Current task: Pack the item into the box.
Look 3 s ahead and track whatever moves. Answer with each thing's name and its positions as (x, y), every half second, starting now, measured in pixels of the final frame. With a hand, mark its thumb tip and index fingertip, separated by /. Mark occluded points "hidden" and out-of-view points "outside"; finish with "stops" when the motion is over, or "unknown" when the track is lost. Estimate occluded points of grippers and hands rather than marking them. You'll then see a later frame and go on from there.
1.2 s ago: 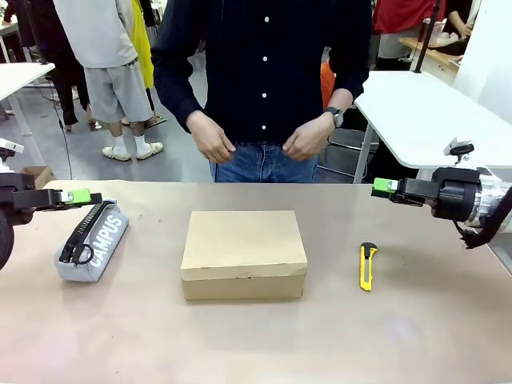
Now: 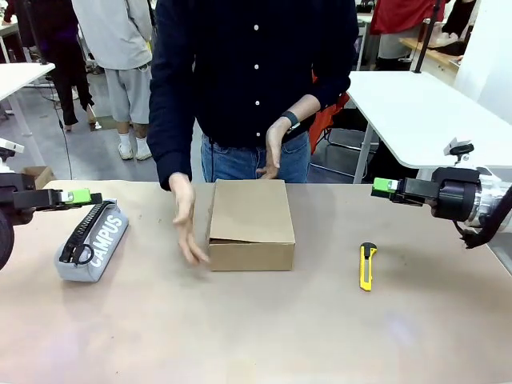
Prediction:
hand on the left: (175, 222)/(196, 263) (201, 202)/(209, 224) (222, 182)/(219, 191) (223, 178)/(219, 190) (227, 185)/(219, 195) (228, 187)/(218, 196) outside
hand on the right: (258, 170)/(261, 182) (278, 179)/(279, 193) (295, 185)/(294, 201) (293, 183)/(293, 198) (289, 189)/(292, 200) (290, 190)/(293, 201) (291, 190)/(296, 202)

